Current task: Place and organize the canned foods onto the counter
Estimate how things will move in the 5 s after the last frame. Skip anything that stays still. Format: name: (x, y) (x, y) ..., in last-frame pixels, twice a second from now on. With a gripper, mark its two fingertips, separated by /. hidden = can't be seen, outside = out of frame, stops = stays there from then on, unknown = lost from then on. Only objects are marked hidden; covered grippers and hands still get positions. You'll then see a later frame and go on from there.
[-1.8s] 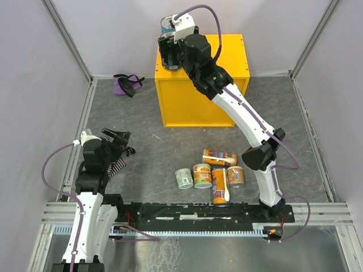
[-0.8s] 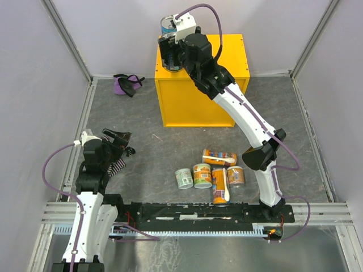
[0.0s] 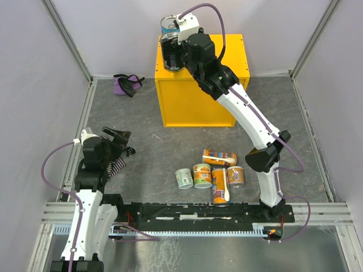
tall orange can with spoon: (220, 158) (220, 158) (220, 158) (220, 158) (220, 158) (220, 158) (220, 158) (220, 158) (220, 158) (217, 154) (213, 151)
robot's right gripper: (164, 51)/(187, 44) (165, 63)/(188, 55) (184, 93)/(209, 84) (206, 140)/(226, 127) (206, 160)/(221, 144) (211, 164)/(224, 147) (212, 164)/(223, 147) (212, 165)/(222, 149) (209, 166)/(219, 151) (209, 163)/(216, 152) (205, 158)/(213, 147)

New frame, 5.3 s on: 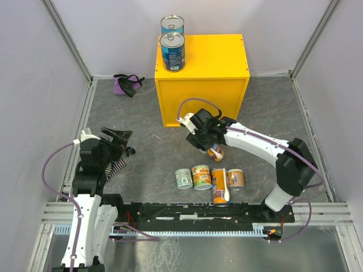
tall orange can with spoon: (212, 148) (206, 141) (200, 125) (197, 103) (198, 84) (203, 69) (207, 56) (204, 46) (199, 41) (201, 35) (199, 32)
robot's left gripper: (125, 147)/(131, 132) (125, 145)/(131, 130) (124, 143)/(131, 129) (124, 143)/(130, 129) (124, 141)/(129, 127) (122, 136)/(128, 122) (124, 132)/(129, 118) (125, 126)/(130, 112) (124, 119)/(130, 105) (124, 115)/(130, 102) (124, 113)/(130, 100)
robot's right gripper: (202, 150)/(210, 139) (200, 144)/(209, 134) (195, 129)/(205, 119) (192, 109)/(204, 98) (192, 86)/(206, 75) (196, 67)/(211, 59) (201, 55)/(215, 48) (197, 44)/(211, 39) (192, 38)/(206, 33) (199, 31)/(212, 26) (194, 31)/(205, 26)

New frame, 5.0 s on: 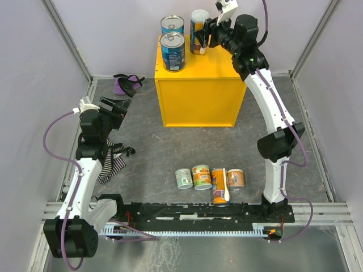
robot's left gripper: (124, 113)/(130, 100) (124, 112)/(130, 100) (122, 113)/(128, 101) (119, 118)/(124, 107) (122, 126)/(127, 114) (124, 131)/(129, 120) (125, 132)/(130, 121) (128, 133)/(132, 122) stops
robot's right gripper: (194, 31)/(205, 25) (192, 33)/(207, 26) (192, 37)/(210, 29) (210, 45)/(231, 39) (226, 98)/(246, 93) (221, 148)/(238, 146) (216, 167)/(234, 166) (211, 172)/(229, 172) (210, 174)/(228, 173) (211, 176)/(229, 176) (211, 177)/(226, 176)

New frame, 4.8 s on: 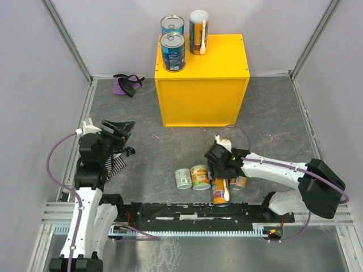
tall orange can with spoon: (220, 186) (220, 184) (222, 174) (219, 149) (211, 115) (211, 84) (204, 70) (201, 58) (198, 51) (198, 46) (199, 44)
robot's right gripper: (211, 177)/(226, 176) (210, 172)/(225, 170) (212, 163)/(228, 160) (211, 142)/(227, 137) (199, 104)/(217, 96) (201, 71)/(221, 65) (195, 58)/(214, 52) (192, 47)/(210, 41) (189, 40)/(206, 35) (189, 36)/(206, 30) (190, 34)/(208, 28)

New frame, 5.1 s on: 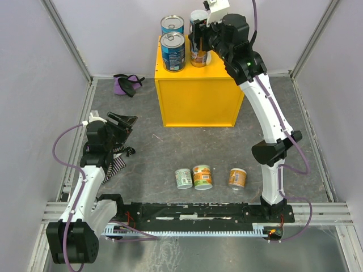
black and white striped cloth: (112, 160) (112, 160) (112, 160) (112, 160) (112, 160) (112, 160) (112, 160) (112, 160) (109, 155) stops
robot's left gripper: (131, 129)/(136, 117) (131, 128)/(136, 117) (130, 128)/(135, 117) (130, 127)/(134, 116) (129, 129)/(134, 117) (126, 127)/(131, 116) (126, 130)/(131, 119) (137, 134)/(145, 123) (155, 145)/(168, 137) (163, 160)/(177, 155) (162, 164)/(176, 159)
robot's right gripper: (190, 34)/(207, 28) (190, 33)/(207, 27) (188, 34)/(209, 27) (187, 37)/(209, 29) (192, 36)/(215, 28) (198, 41)/(222, 32) (212, 72)/(238, 63) (222, 115)/(246, 110) (221, 138)/(243, 134) (227, 153)/(249, 153) (234, 170)/(256, 173)

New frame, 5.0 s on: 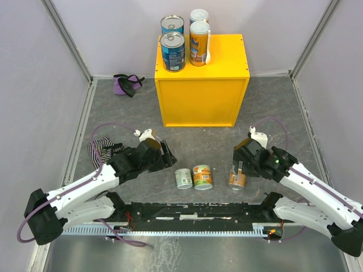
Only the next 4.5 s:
small orange can: (238, 179) (238, 179) (238, 179) (238, 179) (236, 178) (234, 171) (232, 153) (227, 119) (228, 83) (226, 62)
robot's left gripper: (162, 164)/(176, 159) (164, 169)/(178, 165) (165, 170)/(178, 165) (164, 170)/(178, 166) (165, 170)/(178, 166) (166, 167)/(180, 164) (166, 164)/(179, 161) (164, 164)/(178, 160) (163, 165)/(176, 161) (162, 166)/(175, 162)
robot's right gripper: (234, 170)/(256, 172) (233, 175)/(254, 178) (227, 171)/(247, 174) (226, 173)/(246, 177) (228, 174)/(243, 177) (225, 167)/(240, 168) (221, 148)/(237, 147) (212, 106)/(230, 104) (218, 73)/(237, 72) (219, 51)/(238, 50)

